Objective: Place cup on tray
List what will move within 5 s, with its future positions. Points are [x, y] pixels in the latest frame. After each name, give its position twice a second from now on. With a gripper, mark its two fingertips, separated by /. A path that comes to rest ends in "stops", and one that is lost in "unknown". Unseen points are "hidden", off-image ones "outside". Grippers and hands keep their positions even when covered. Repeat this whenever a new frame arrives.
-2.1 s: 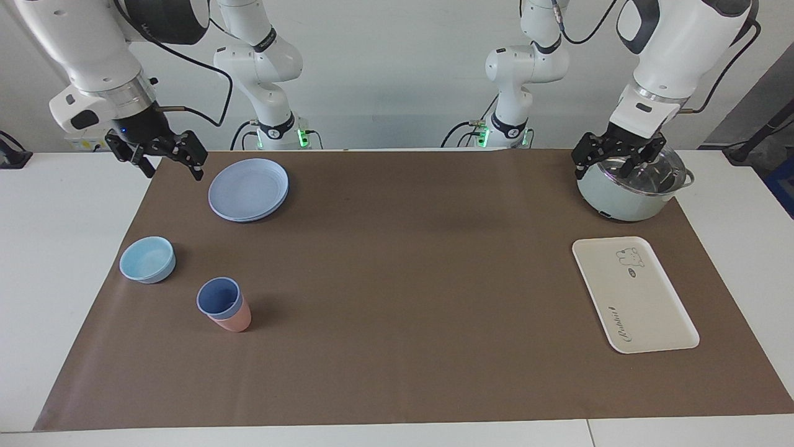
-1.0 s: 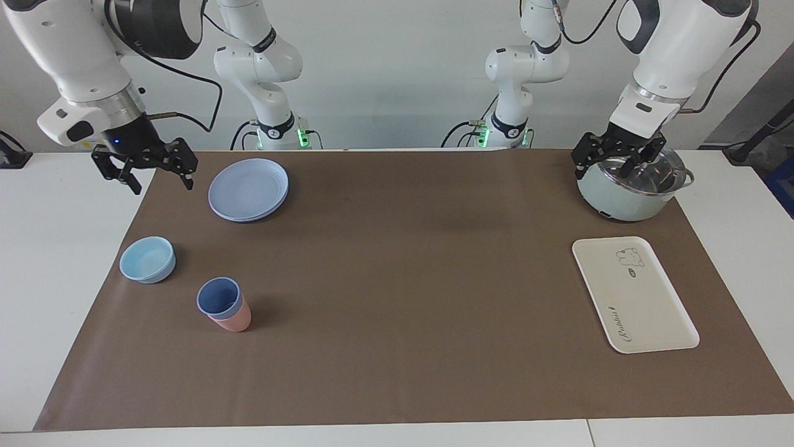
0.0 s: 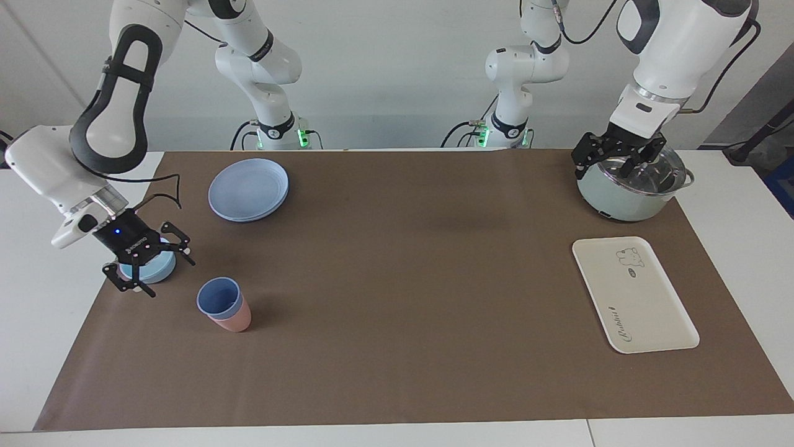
blue cup: [223, 303] [223, 303] [224, 303] [226, 303] [228, 302] [230, 301] [235, 300] [247, 285] [278, 244] [322, 219] [356, 202]
pink cup: [228, 309] [228, 309] [229, 309] [231, 309] [233, 309] [235, 308] [238, 306] [249, 291] [275, 250] [314, 225] [340, 209]
robot's left gripper: [580, 176]/[622, 174] [581, 176]/[622, 174] [581, 176]/[622, 174] [581, 176]/[622, 174] [581, 176]/[622, 174] [581, 176]/[622, 174] [580, 176]/[622, 174] [576, 176]/[618, 175] [553, 176]/[590, 182] [510, 194]/[535, 202] [418, 216]/[444, 222]
robot's right gripper: [156, 295]/[193, 266] [176, 308]/[209, 278] [194, 320]/[225, 290] [208, 321]/[236, 291] [222, 319]/[248, 288] [225, 323]/[253, 292] [233, 324]/[257, 297] [248, 312]/[274, 283] [271, 266]/[298, 239] [322, 240]/[345, 215] [337, 224]/[356, 200]

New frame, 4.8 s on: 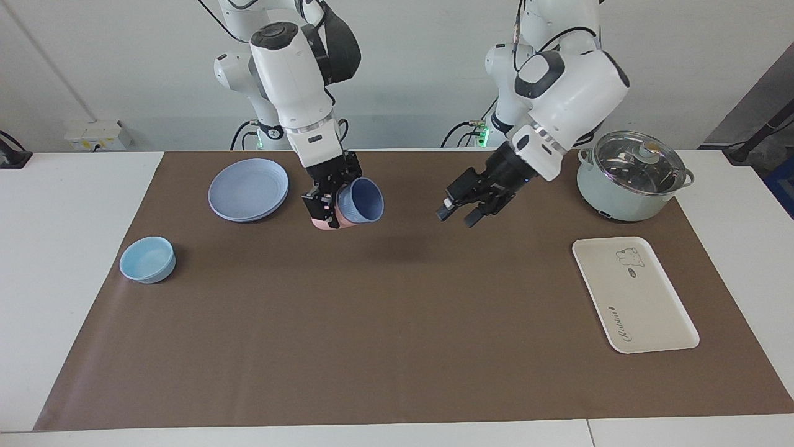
blue cup: [354, 202] [360, 201] [360, 202] [360, 204] [363, 202] [385, 201] [519, 236] [625, 251] [641, 270] [639, 277] [641, 278]
pink cup: [339, 209] [342, 209] [341, 210] [341, 211] [342, 211] [343, 212] [328, 224] [294, 244] [249, 289] [233, 309] [231, 317]
robot's left gripper: [444, 216]/[468, 223] [392, 207]/[418, 214] [372, 198]/[388, 203] [379, 202]/[383, 203] [384, 203]/[386, 204] [449, 214]/[451, 215] [572, 246]/[574, 246] [671, 246]/[673, 247] [659, 271]/[662, 271] [654, 273]/[666, 273] [651, 267]/[687, 270]
robot's right gripper: [336, 228]/[355, 204] [344, 224]/[360, 201] [343, 226]/[359, 203] [343, 227]/[359, 203] [344, 227]/[360, 204] [344, 231]/[360, 208] [321, 243]/[343, 220] [272, 273]/[301, 245] [238, 317]/[267, 288] [223, 335]/[251, 306] [224, 337]/[250, 310]

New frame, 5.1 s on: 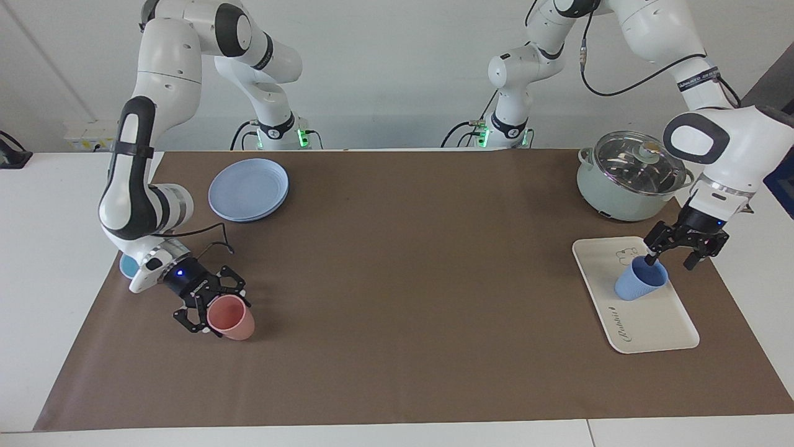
robot's left gripper: [651, 263]/[687, 267] [613, 243]/[652, 244] [583, 198]/[624, 198] [584, 177]/[626, 177] [592, 173]/[634, 172] stops
robot's right gripper: [225, 336]/[251, 309] [226, 335]/[252, 307] [220, 334]/[251, 303] [204, 322]/[239, 289] [200, 294]/[238, 264] [183, 257]/[226, 238] [168, 220]/[214, 214] [157, 170]/[204, 168] [160, 169]/[206, 168] [180, 171]/[226, 170] [173, 170]/[219, 170]

